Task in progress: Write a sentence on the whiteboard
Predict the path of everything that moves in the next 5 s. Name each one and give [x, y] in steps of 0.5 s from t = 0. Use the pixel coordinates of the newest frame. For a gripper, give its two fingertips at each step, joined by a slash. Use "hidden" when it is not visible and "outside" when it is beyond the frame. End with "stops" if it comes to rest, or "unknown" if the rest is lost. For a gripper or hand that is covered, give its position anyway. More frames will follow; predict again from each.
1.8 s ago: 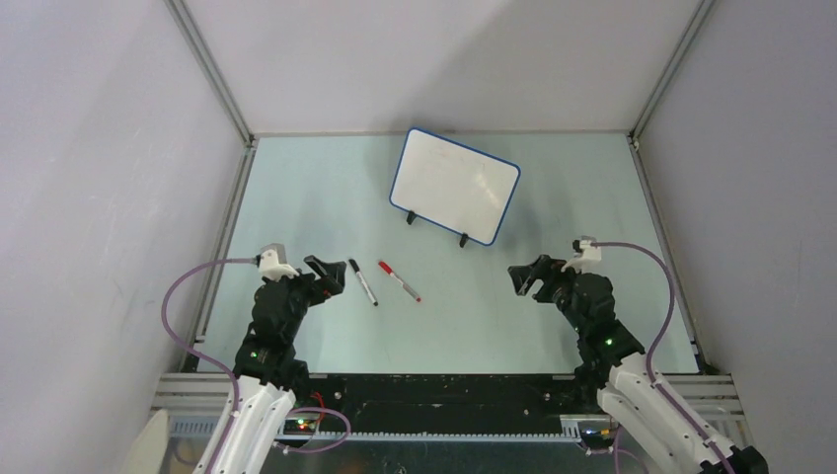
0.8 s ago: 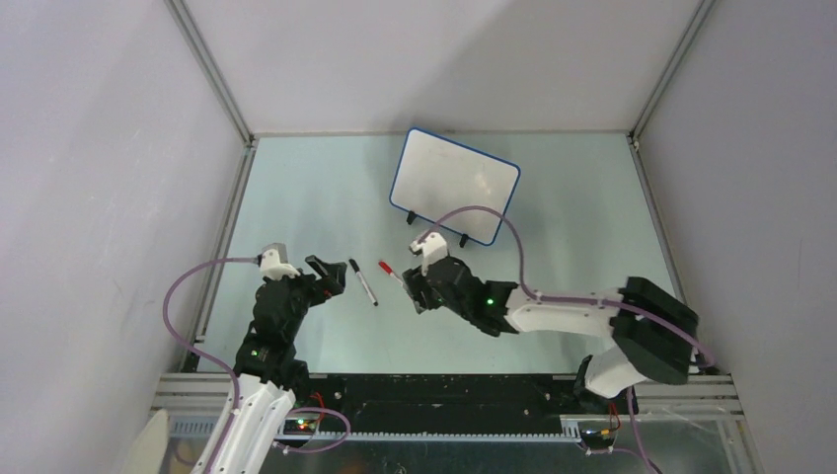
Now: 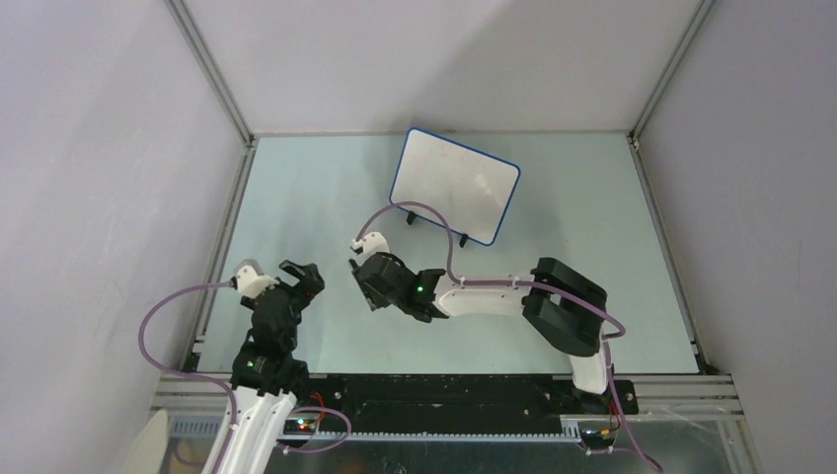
robot's left gripper: [286, 287]/[311, 266] [281, 292]/[306, 269] [287, 290]/[313, 268] [332, 280]/[348, 266] [348, 266]/[356, 256] [344, 267]/[352, 255] [348, 266]/[351, 262] [351, 262]/[351, 262] [354, 258]/[354, 258] stops
robot's right gripper: [367, 292]/[382, 283] [368, 299]/[379, 291] [374, 297]/[374, 297] [381, 296]/[381, 296] [381, 300]/[381, 300] [381, 299]/[381, 299] [378, 299]/[378, 299] [371, 304]/[388, 293] [366, 281]/[387, 271] [357, 270]/[374, 264] [358, 272]/[368, 268]

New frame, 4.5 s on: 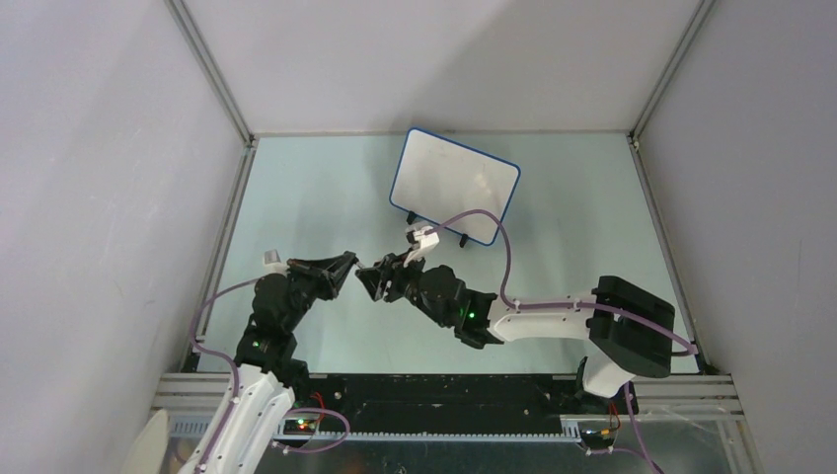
black marker with white barrel: [366, 275] [366, 274] [366, 274] [365, 272] [364, 270] [364, 270] [365, 271] [365, 271] [366, 272] [404, 288] [452, 282]
black marker cap: [353, 259] [352, 258] [352, 258] [351, 257] [349, 255] [349, 255] [350, 258] [351, 257] [352, 259] [340, 264] [330, 284]
robot's left gripper: [353, 255]/[353, 255] [352, 255]/[352, 255] [352, 255]/[352, 255] [351, 254]/[351, 254] [350, 253]/[350, 253] [350, 253]/[350, 253] [351, 255]/[351, 255] [351, 255]/[351, 255] [350, 255]/[350, 255] [335, 259]/[335, 259] [326, 283]/[326, 283]
robot's right gripper: [358, 270]/[374, 264] [358, 272]/[368, 269] [358, 273]/[368, 269] [359, 270]/[367, 268] [356, 268]/[371, 264] [356, 269]/[369, 265] [355, 271]/[372, 265] [360, 268]/[365, 267] [364, 268]/[365, 267] [399, 283]/[400, 283] [464, 266]/[465, 266]

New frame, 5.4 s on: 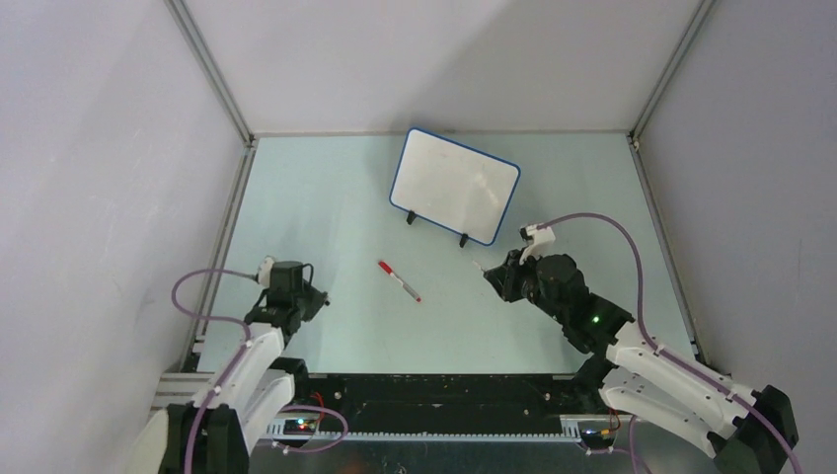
blue-framed whiteboard: [455, 186] [455, 186] [455, 186] [455, 186] [455, 186] [455, 187] [456, 189] [457, 192] [461, 197] stops
robot's left gripper: [322, 297]/[322, 297] [328, 294]/[329, 294] [307, 290]/[336, 271] [331, 232]/[361, 224] [371, 164]/[389, 163] [385, 156]/[399, 156] [399, 171]/[409, 170] [400, 203]/[407, 202] [401, 211]/[405, 211] [407, 221]/[410, 222] [398, 216]/[414, 220]

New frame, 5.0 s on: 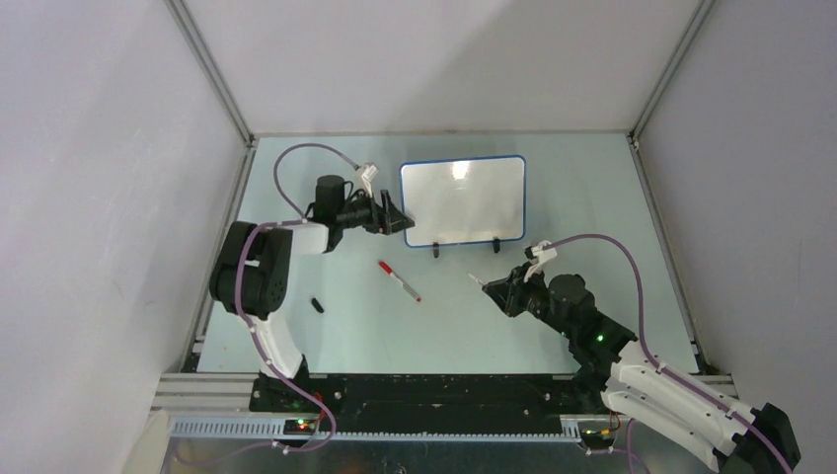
blue-framed whiteboard: [463, 202] [463, 202] [463, 203] [461, 204] [455, 207] [452, 208] [452, 208] [452, 208] [451, 209] stops
black marker with white barrel: [485, 285] [485, 285] [484, 285] [484, 286] [486, 283] [514, 259] [551, 212] [536, 194] [522, 200] [521, 212] [526, 219]
robot's left gripper: [398, 219]/[413, 222] [404, 173]/[413, 177] [413, 179]/[413, 179] [409, 194]/[409, 194] [400, 208]/[400, 208] [399, 216]/[403, 217] [399, 218]/[407, 219] [399, 207]/[405, 208] [398, 204]/[401, 204] [399, 200]/[400, 200] [403, 199]/[403, 199]
robot's right gripper: [485, 285]/[487, 285] [485, 285]/[487, 284] [485, 286]/[486, 285] [485, 285]/[486, 285] [483, 286]/[485, 285] [519, 251]/[520, 251] [550, 208]/[551, 209] [532, 187]/[533, 188] [517, 197]/[518, 198] [517, 213]/[518, 214] [523, 217]/[524, 218]

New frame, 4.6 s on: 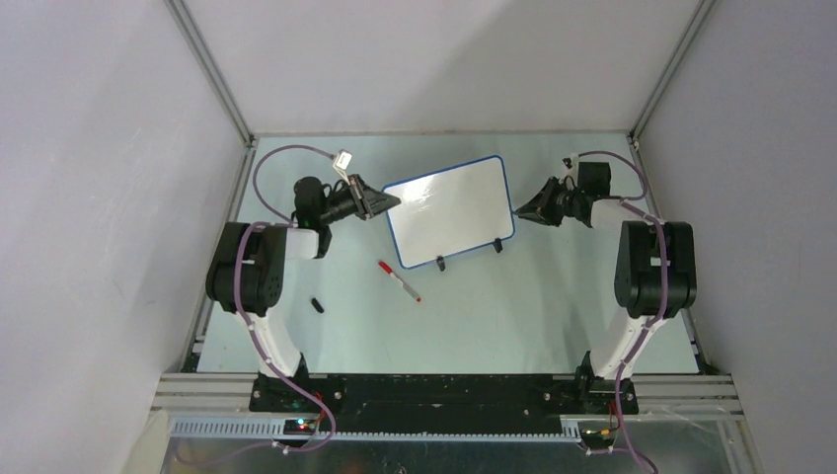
black marker with white barrel: [521, 213] [527, 220] [537, 221] [557, 221] [574, 237] [570, 244] [573, 251] [564, 251] [554, 249] [543, 249] [536, 253]
robot's left gripper: [399, 200]/[400, 200] [403, 199]/[403, 199] [404, 202]/[406, 202] [389, 207]/[403, 210] [361, 214]/[383, 216] [311, 250]/[339, 237] [311, 249]/[339, 240] [318, 240]/[345, 233] [334, 223]/[358, 217] [328, 202]/[353, 195] [339, 197]/[364, 195]
robot's right gripper: [517, 213]/[518, 214] [523, 218]/[524, 219] [526, 224]/[528, 225] [558, 215]/[560, 216] [578, 233]/[579, 233] [572, 240]/[573, 241] [576, 248]/[577, 249] [568, 249]/[569, 250] [551, 249]/[552, 250] [542, 248]/[543, 249] [538, 251]/[539, 252]

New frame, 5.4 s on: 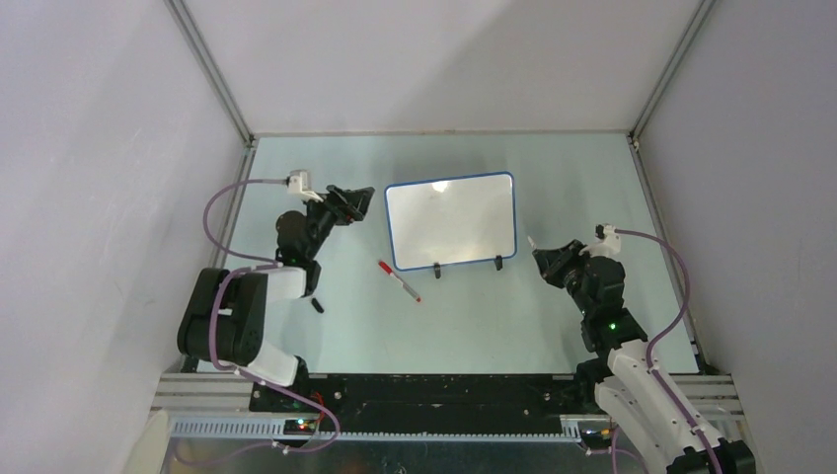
black marker with white barrel: [536, 253] [536, 253] [536, 253] [536, 253] [535, 253] [535, 253] [534, 253] [529, 251] [500, 240] [478, 227] [460, 210]
robot's left gripper: [351, 190]/[371, 188] [375, 191]/[385, 191] [389, 190]/[392, 190] [391, 189]/[395, 189] [392, 185]/[396, 186] [394, 184]/[396, 184] [395, 186]/[396, 186] stops
robot's right gripper: [537, 251]/[538, 252] [537, 251]/[538, 252] [537, 251]/[538, 252] [536, 251]/[537, 252] [535, 252]/[537, 252] [535, 252]/[536, 252] [534, 251]/[535, 252] [533, 250]/[534, 250] [499, 238]/[500, 238] [469, 230]/[471, 230] [447, 197]/[449, 196]

